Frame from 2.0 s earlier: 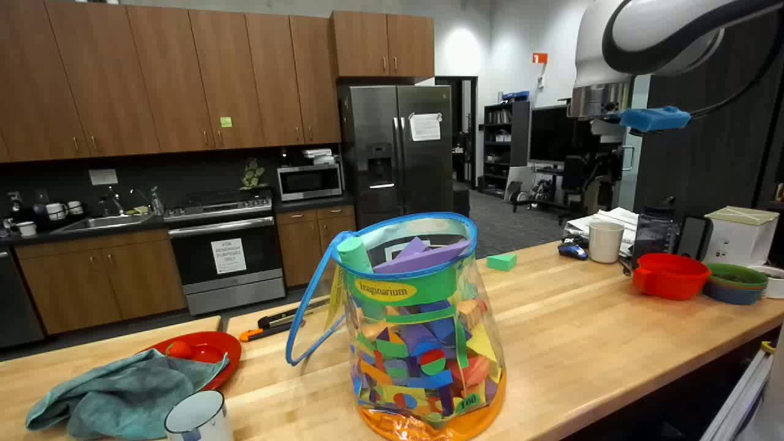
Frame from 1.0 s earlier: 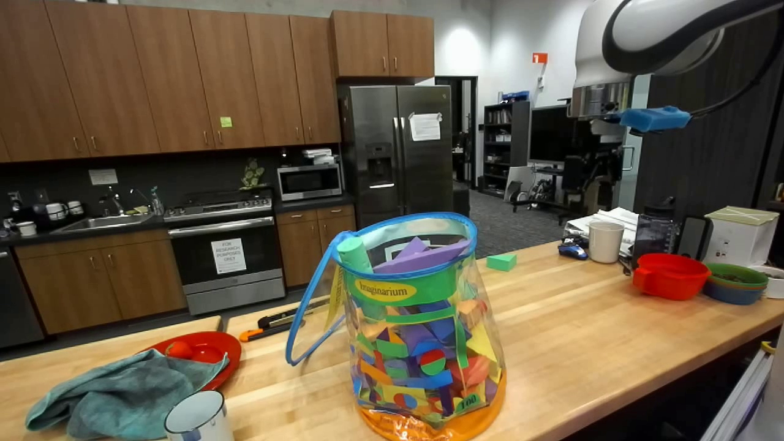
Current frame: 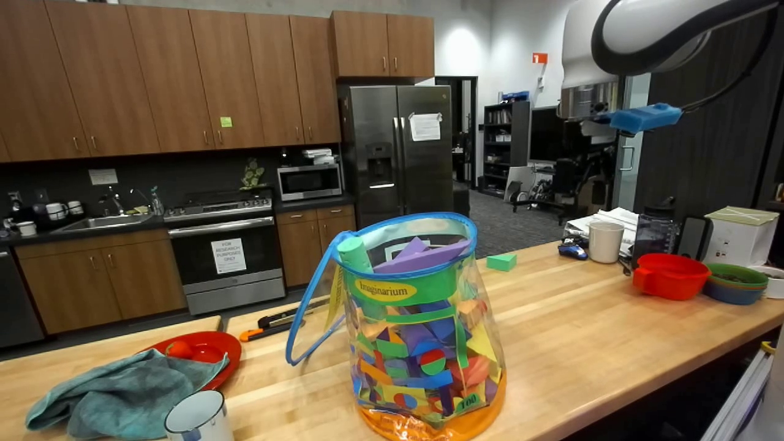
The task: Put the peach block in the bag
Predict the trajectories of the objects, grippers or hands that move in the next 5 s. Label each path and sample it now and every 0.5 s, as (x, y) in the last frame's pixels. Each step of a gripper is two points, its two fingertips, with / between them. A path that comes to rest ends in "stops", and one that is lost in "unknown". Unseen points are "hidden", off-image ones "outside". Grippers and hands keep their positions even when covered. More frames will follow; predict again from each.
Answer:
gripper: (596, 206)/(571, 217) (554, 184)/(523, 190) (516, 179)/(483, 180) (516, 180)/(483, 181) (504, 224)/(469, 225) (501, 234)/(467, 234) (494, 241)/(459, 243) (484, 234)/(448, 235) (452, 224)/(414, 222) (404, 193)/(366, 182) (411, 177)/(380, 163)

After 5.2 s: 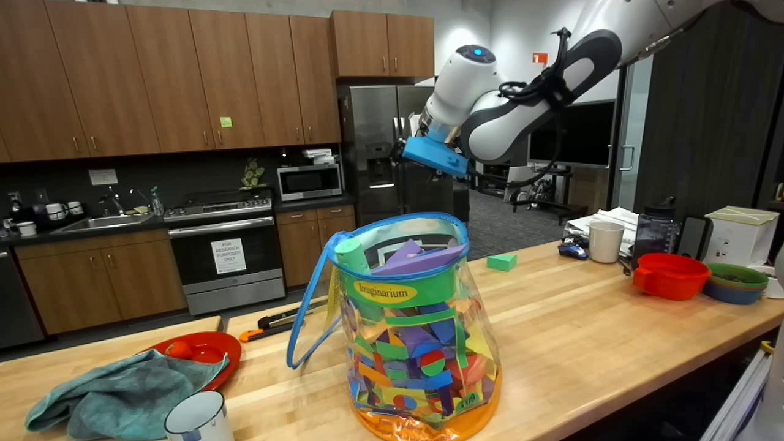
gripper: (425, 183)/(395, 171) (454, 220)/(423, 216) (462, 247)/(431, 247) (480, 258)/(448, 261) (475, 277)/(442, 279) (467, 279)/(435, 279) (472, 271)/(441, 272) (472, 273)/(441, 275) (473, 277)/(442, 279) (472, 285)/(441, 286) (471, 285)/(440, 286)

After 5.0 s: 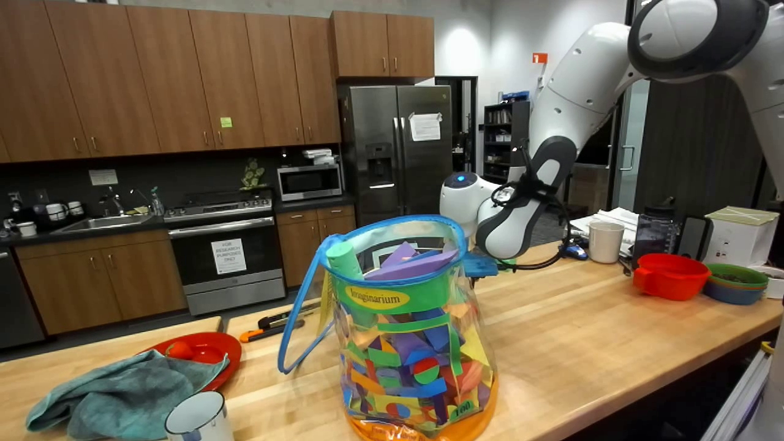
peach block: hidden hidden hidden hidden (430, 246) (412, 204) (380, 170) (329, 138) (339, 132) (378, 170) (395, 194)
gripper: (471, 285)/(440, 286) (471, 287)/(440, 289) (469, 295)/(443, 297) (459, 297)/(445, 298) (444, 268)/(430, 268) (418, 204)/(404, 200) (382, 168)/(370, 160) (326, 147)/(313, 133) (332, 127)/(320, 113) (386, 174)/(374, 167) (391, 192)/(380, 187)

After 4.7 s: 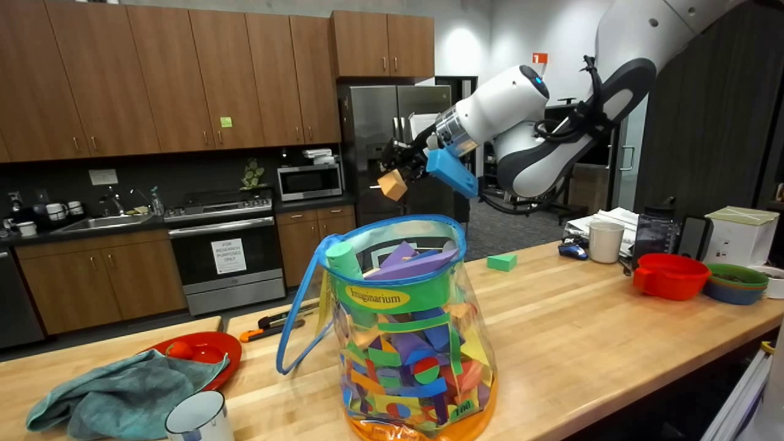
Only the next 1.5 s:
peach block: (392, 185) (396, 201) (380, 263) (380, 263)
gripper: (388, 182)/(376, 175) (393, 194)/(380, 188) (397, 184)/(370, 169) (409, 146)/(383, 127)

